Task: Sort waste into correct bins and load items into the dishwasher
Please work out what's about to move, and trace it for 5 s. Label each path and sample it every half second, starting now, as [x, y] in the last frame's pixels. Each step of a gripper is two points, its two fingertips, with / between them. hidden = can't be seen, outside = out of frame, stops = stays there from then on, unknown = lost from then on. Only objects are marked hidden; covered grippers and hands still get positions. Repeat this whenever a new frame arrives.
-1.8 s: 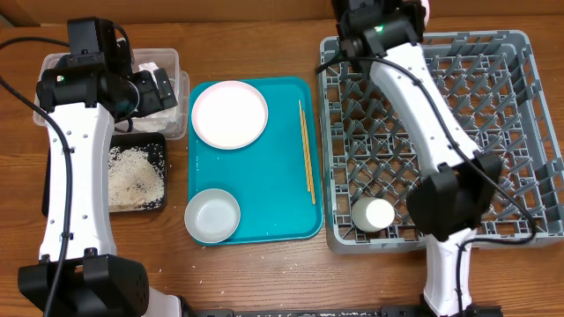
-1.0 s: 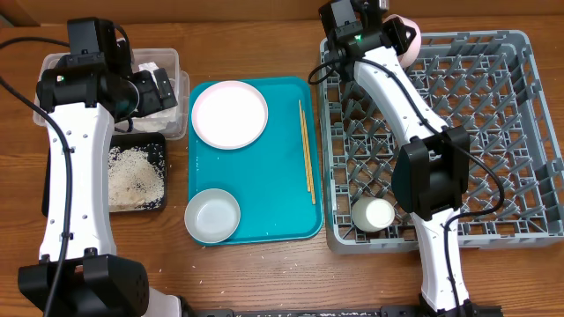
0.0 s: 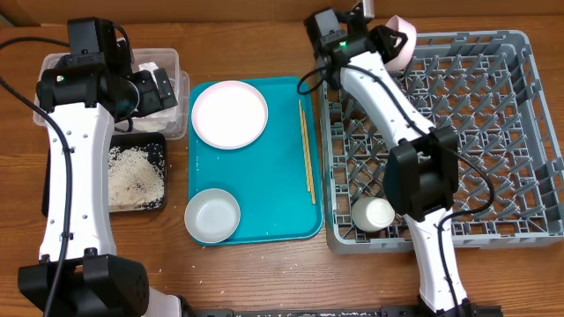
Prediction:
pink bowl: [397, 44] [354, 58] [350, 58] hidden [349, 58] [349, 58] [349, 58] hidden hidden [349, 58] [346, 60]
grey bowl: [212, 216] [212, 216] [212, 216] [212, 216] [213, 215] [224, 202] [264, 148] [348, 87] [404, 63] [402, 77] [391, 90]
robot's right gripper: [399, 46]/[404, 42] [368, 68]/[378, 57] [359, 70]/[378, 52] [284, 87]/[308, 79] [234, 197]/[252, 190] [242, 202]/[248, 199] [286, 156]/[286, 156] [413, 56]/[414, 56] [430, 65]/[430, 65] [416, 74]/[416, 74] [404, 85]/[405, 84]

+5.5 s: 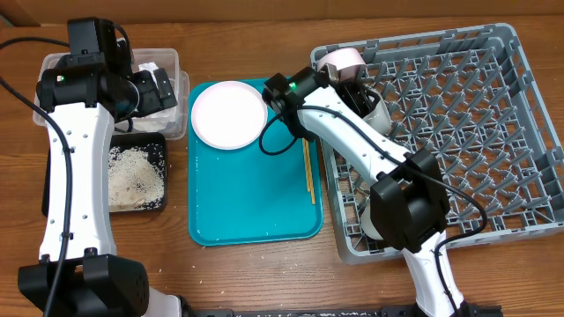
pink plate: [229, 114] [229, 114] [229, 114] [235, 114] [250, 113] [284, 86] [370, 50] [421, 58] [428, 87] [426, 98] [425, 108]
robot's right gripper: [359, 117]/[380, 98] [275, 87]/[306, 79] [253, 118]/[273, 117] [266, 128]/[266, 128] [281, 120]/[281, 120] [323, 74]/[324, 74] [414, 49]/[414, 49] [459, 66]/[459, 66] [454, 94]/[454, 94] [436, 96]/[455, 96] [361, 61]/[399, 63]

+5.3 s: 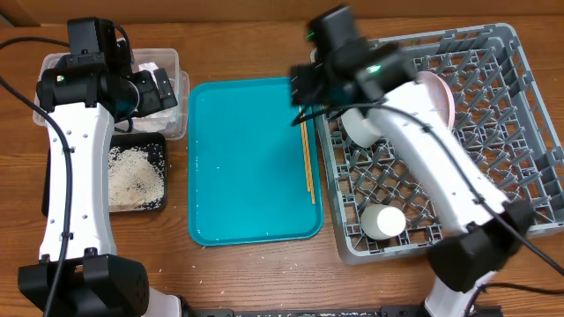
wooden chopstick: [304, 146] [304, 146] [304, 146] [301, 146] [296, 147] [290, 148] [288, 148] [288, 148] [286, 149] [283, 150] [275, 145]
wooden chopstick: [308, 158] [308, 158] [308, 158] [307, 158] [301, 160] [296, 161] [294, 162] [294, 162] [297, 161] [302, 160] [303, 160]
robot's right gripper: [290, 93]/[323, 89] [278, 141]/[302, 135] [289, 145]/[312, 139] [287, 151]/[305, 147] [289, 155]/[297, 153] [278, 141]/[292, 137] [280, 150]/[294, 145] [272, 153]/[287, 146] [272, 150]/[288, 143] [273, 155]/[290, 147] [281, 156]/[281, 156]

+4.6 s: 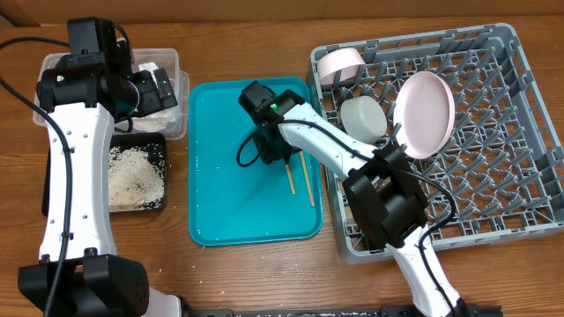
wooden chopstick: [283, 150] [274, 141] [291, 105] [358, 58] [373, 92] [348, 125] hidden hidden [335, 158] stops
wooden chopstick: [303, 160] [304, 160] [305, 159] [305, 159] [305, 159] [305, 159] [305, 159] [305, 159] [305, 159] [301, 160] [293, 149]
robot's right gripper: [273, 156]/[288, 149] [280, 154]/[280, 154] [276, 106]/[276, 106] [349, 58]/[350, 58] [376, 103]/[376, 103] [352, 128]/[352, 128] [337, 145]/[353, 141] [285, 127]/[306, 118] [281, 152]/[303, 142] [292, 161]/[307, 154] [298, 160]/[299, 160]

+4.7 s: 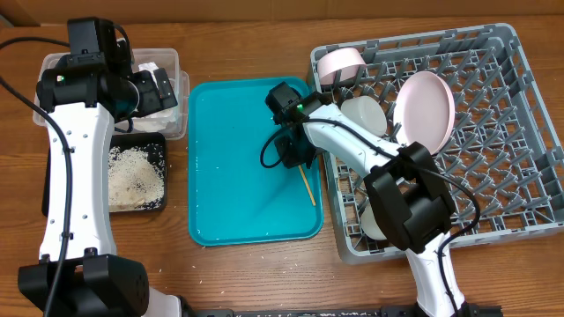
wooden chopstick: [298, 161] [289, 138] [330, 126] [348, 125] [339, 146] [336, 160] stops
robot's right gripper: [299, 159]/[300, 159] [289, 132]/[289, 131] [353, 101]/[353, 101] [345, 121]/[345, 121] [334, 133]/[353, 127] [341, 86]/[396, 75] [411, 90]/[478, 88] [439, 108]/[499, 110] [421, 166]/[469, 167] [415, 176]/[461, 176] [415, 176]/[461, 176]

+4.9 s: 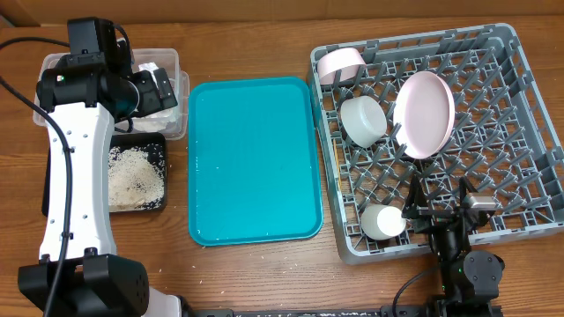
robot's left gripper: [125, 112]/[170, 95] [125, 112]/[170, 95] [111, 110]/[158, 94] [70, 106]/[127, 83] [92, 144]/[143, 125] [124, 183]/[171, 171] [138, 190]/[185, 183] stops

